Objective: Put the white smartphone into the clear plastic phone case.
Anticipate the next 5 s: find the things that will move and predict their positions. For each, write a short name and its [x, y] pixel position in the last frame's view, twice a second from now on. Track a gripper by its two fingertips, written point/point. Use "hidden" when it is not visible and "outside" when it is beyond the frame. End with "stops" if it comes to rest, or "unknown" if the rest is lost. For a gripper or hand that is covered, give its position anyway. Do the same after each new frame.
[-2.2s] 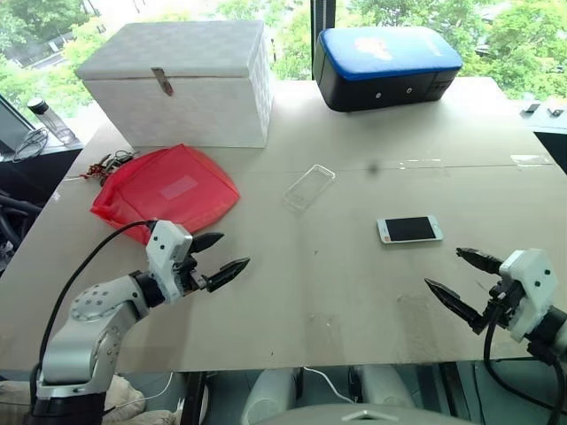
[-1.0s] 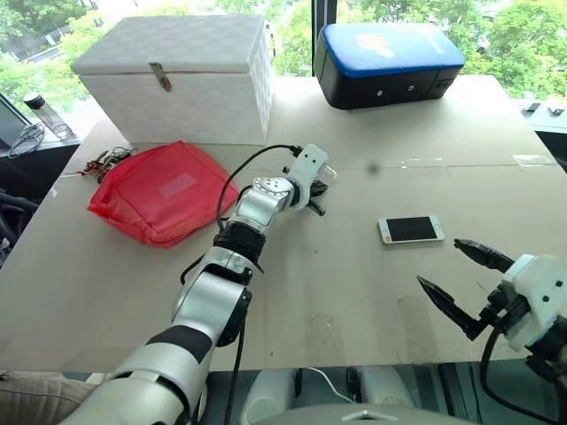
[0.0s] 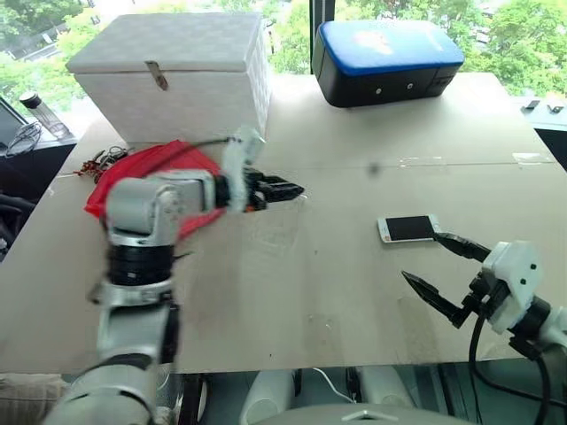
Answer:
clear plastic phone case: [281, 219] [285, 220] [282, 222] [320, 225] [342, 225] [356, 222] [339, 217] [328, 247] [327, 251] stops
white smartphone: [409, 228] [412, 229] [410, 228] [413, 228] [412, 228] [410, 227] [411, 228] [421, 231] [415, 229] stops
left gripper: [299, 187]/[305, 190] [282, 207]/[288, 218] [282, 238]/[283, 244] [328, 230]/[330, 235] [337, 231]/[339, 235] [343, 229]/[345, 233] [337, 227]/[338, 231] [329, 253]/[332, 264] [322, 228]/[331, 267] [290, 237]/[307, 280] [274, 243]/[294, 282]
right gripper: [432, 235]/[401, 271] [434, 244]/[400, 280] [437, 251]/[400, 285] [440, 259]/[403, 292] [447, 272]/[409, 305] [454, 281]/[414, 313] [451, 266]/[411, 300] [437, 247]/[408, 285] [442, 222]/[426, 262] [418, 211]/[417, 246] [410, 214]/[413, 245]

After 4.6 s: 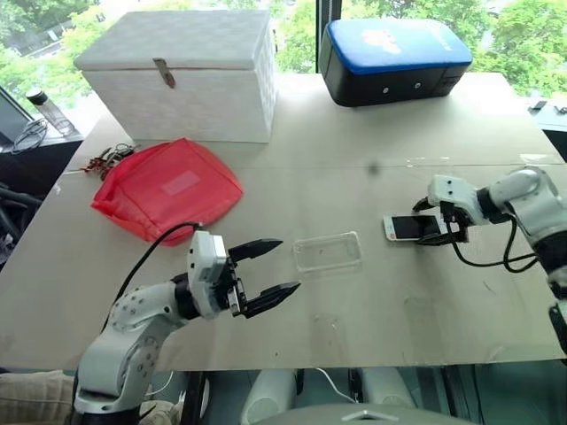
clear plastic phone case: [327, 251] [327, 253] [325, 253] [327, 253] [330, 254] [330, 255] [330, 258] [332, 261] stops
white smartphone: [415, 228] [413, 230] [385, 239] [350, 246] [331, 251] [334, 252] [336, 253] [337, 255] [341, 257] stops
left gripper: [283, 241]/[301, 283] [272, 243]/[292, 282] [262, 252]/[281, 290] [252, 258]/[270, 299] [247, 261]/[264, 304] [249, 258]/[267, 301] [251, 255]/[269, 298] [254, 253]/[271, 296] [260, 256]/[278, 297] [273, 259]/[287, 291] [289, 260]/[296, 276]
right gripper: [413, 209]/[415, 243] [410, 216]/[413, 245] [380, 226]/[386, 255] [346, 231]/[352, 261] [328, 235]/[335, 265] [329, 231]/[338, 267] [334, 228]/[341, 259] [322, 245]/[323, 256] [315, 256]/[315, 261] [331, 257]/[331, 261] [353, 257]/[353, 261]

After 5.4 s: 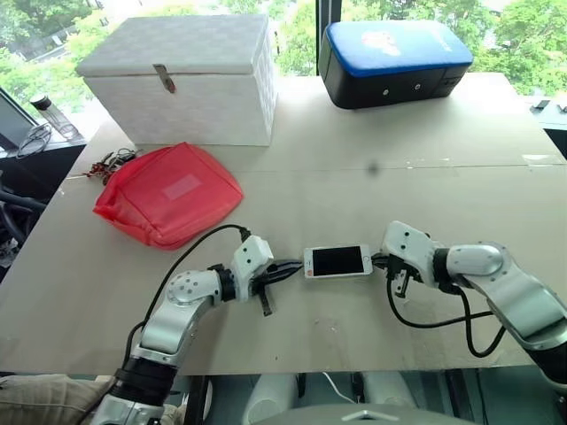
clear plastic phone case: [337, 263] [332, 253] [326, 244] [323, 244] [322, 247] [322, 250] [324, 253] [321, 253] [324, 249] stops
white smartphone: [338, 261] [332, 252] [326, 242] [323, 243] [322, 246] [322, 249] [324, 251] [321, 251] [324, 247] stops
left gripper: [301, 261]/[304, 265] [294, 243]/[296, 246] [285, 225]/[288, 228] [309, 233]/[311, 237] [312, 244]/[315, 247] [314, 248]/[316, 252] [315, 249]/[318, 252] [318, 252]/[320, 255] [319, 244]/[321, 248] [319, 242]/[321, 245] [318, 247]/[321, 251]
right gripper: [371, 257]/[371, 261] [369, 245]/[369, 250] [367, 231]/[367, 235] [350, 226]/[349, 230] [342, 239]/[342, 243] [339, 245]/[339, 249] [350, 250]/[350, 254] [353, 254]/[353, 257] [348, 253]/[348, 256] [344, 254]/[344, 257] [342, 253]/[342, 256]

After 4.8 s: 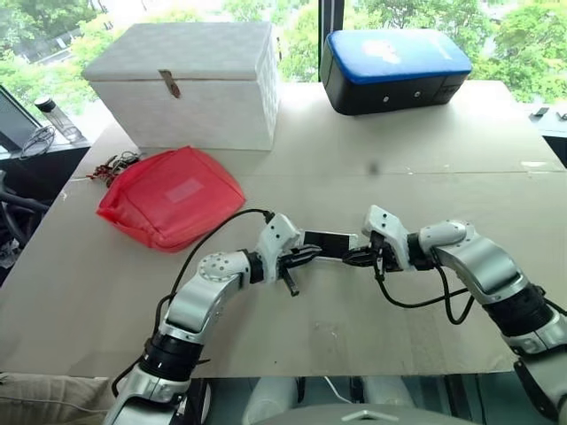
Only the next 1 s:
left gripper: [320, 247]/[322, 251] [315, 248]/[318, 251] [273, 196]/[299, 206]
right gripper: [342, 257]/[342, 260] [341, 247]/[341, 251] [390, 215]/[367, 235]

